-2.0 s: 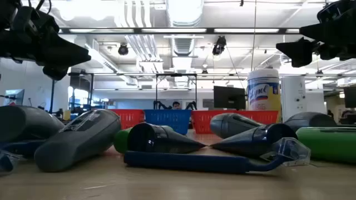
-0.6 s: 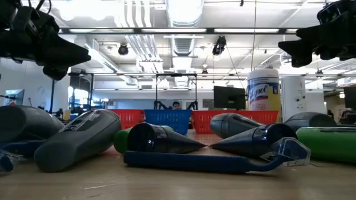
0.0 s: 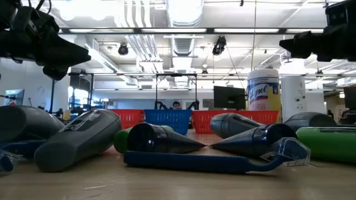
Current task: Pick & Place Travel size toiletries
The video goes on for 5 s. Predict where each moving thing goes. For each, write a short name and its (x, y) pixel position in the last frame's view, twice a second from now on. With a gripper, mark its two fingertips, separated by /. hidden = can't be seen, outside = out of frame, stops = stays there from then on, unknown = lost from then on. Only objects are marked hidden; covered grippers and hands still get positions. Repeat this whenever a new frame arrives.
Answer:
robot's right gripper: (293, 44)/(279, 45) (278, 39)/(272, 53) (272, 44)/(272, 66) (272, 42)/(272, 69) (272, 42)/(272, 69) (272, 44)/(272, 67) (272, 45)/(272, 66) (272, 46)/(272, 65) (274, 31)/(271, 54) (270, 24)/(266, 53) (288, 72)/(308, 89)

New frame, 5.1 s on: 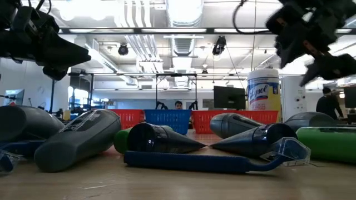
gray bottle: (309, 124) (309, 124) (293, 109) (276, 94) (260, 78) (258, 95) hidden hidden hidden hidden hidden
gray bottle: (237, 126) (237, 126) (237, 126) (237, 126) (237, 126) (237, 126) (237, 126) (237, 126) (238, 126) (244, 112) (249, 93)
robot's right gripper: (281, 69)/(300, 85) (288, 94)/(328, 108) (294, 138)/(339, 142) (296, 123)/(318, 127) (249, 84)/(263, 88) (245, 105)/(257, 107) (237, 106)/(257, 109) (240, 87)/(260, 98) (225, 114)/(246, 122) (239, 142)/(250, 142) (237, 77)/(250, 80)

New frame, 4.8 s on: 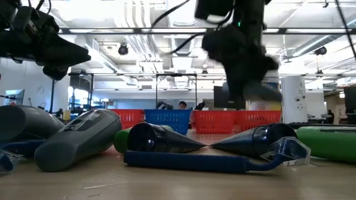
gray bottle: (252, 91) (245, 97) hidden hidden hidden hidden hidden hidden hidden hidden hidden
green bottle: (335, 144) (335, 144) (335, 144) (335, 144) (333, 144) (333, 147) (339, 153) (334, 152) stops
green bottle: hidden hidden hidden hidden hidden hidden (338, 125) (214, 73) hidden hidden hidden
robot's left gripper: (87, 62)/(86, 59) (87, 62)/(86, 58) (87, 62)/(86, 58) (87, 62)/(86, 58) (87, 62)/(86, 58) (87, 62)/(86, 58) (87, 62)/(86, 58) (87, 62)/(86, 58) (87, 62)/(86, 58) (90, 31)/(89, 23) (79, 51)/(81, 42)
robot's right gripper: (236, 96)/(247, 98) (232, 91)/(247, 95) (230, 96)/(247, 99) (278, 88)/(290, 97) outside outside (355, 136)/outside (207, 77)/(214, 82) (196, 95)/(210, 101) (199, 81)/(217, 90) (206, 80)/(225, 88)

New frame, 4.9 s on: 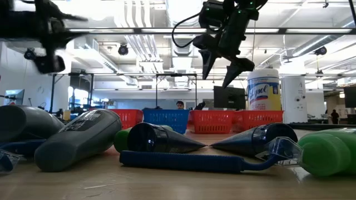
gray bottle: (27, 125) (27, 125) (27, 125) (27, 125) (23, 125) (20, 125) (64, 89) (115, 24) (123, 14) (130, 13) (136, 12)
robot's left gripper: (88, 40)/(88, 31) (58, 56)/(64, 47) (26, 107)/(55, 98) (32, 123)/(69, 116) (25, 154)/(66, 147) (17, 148)/(47, 143) (72, 99)/(91, 92) (110, 28)/(116, 16) (119, 20)/(124, 7) (127, 19)/(131, 6) (131, 18)/(136, 4)
robot's right gripper: (205, 80)/(224, 88) (210, 81)/(225, 88) (213, 82)/(226, 88) (214, 82)/(225, 88) (218, 86)/(228, 92) (218, 89)/(228, 94) (204, 56)/(213, 71) (173, 7)/(174, 37) outside/(143, 27) outside/(129, 23) outside/(127, 23)

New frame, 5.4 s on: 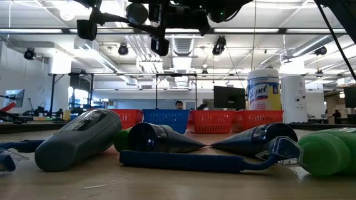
gray bottle: (137, 14) (178, 46) (225, 84) (242, 100) (245, 106) (249, 112) stops
gray bottle with black label: (79, 139) (79, 139) (79, 139) (79, 139) (79, 139) (79, 139) (80, 139) (84, 139) (97, 137) (97, 135) (91, 134)
dark blue tube: (162, 139) (162, 139) (162, 139) (162, 139) (162, 139) (162, 139) (162, 139) (162, 139) (166, 139) (171, 139) (171, 139)
robot's left gripper: (133, 18)/(137, 5) (125, 30)/(134, 4) (105, 55)/(119, 35) (102, 57)/(117, 38) (87, 67)/(97, 46) (68, 82)/(86, 57) (52, 98)/(91, 69) (47, 141)/(99, 128) (72, 136)/(117, 127) (52, 138)/(92, 137) (74, 125)/(111, 123)
robot's right gripper: (129, 3)/(129, 23) (164, 50)/(170, 62) (233, 93)/(244, 96) (237, 108)/(254, 111) (228, 80)/(249, 88) (246, 66)/(269, 74) (271, 63)/(290, 70) (278, 61)/(292, 68) stops

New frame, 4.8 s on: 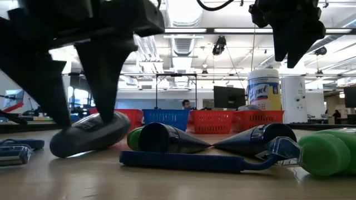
gray bottle with black label: (91, 134) (91, 134) (86, 134) (91, 107) (125, 9) (161, 13) (169, 18) (178, 19) (183, 19) (186, 16) (189, 13)
robot's left gripper: (68, 125)/(107, 120) (72, 136)/(106, 137) (62, 146)/(93, 150) (72, 129)/(91, 131) (125, 27)/(130, 17) (162, 30)/(169, 22) (161, 39)/(168, 32) (167, 41)/(176, 33) (173, 38)/(182, 29) (178, 33)/(188, 23) (179, 33)/(189, 23)
robot's right gripper: (279, 62)/(290, 68) (279, 61)/(291, 69) (278, 63)/(291, 69) (272, 51)/(283, 62) outside/(219, 27) outside/(202, 27) outside/(208, 23) outside/(201, 22) outside/(209, 33) outside/(203, 31) outside/(203, 33)

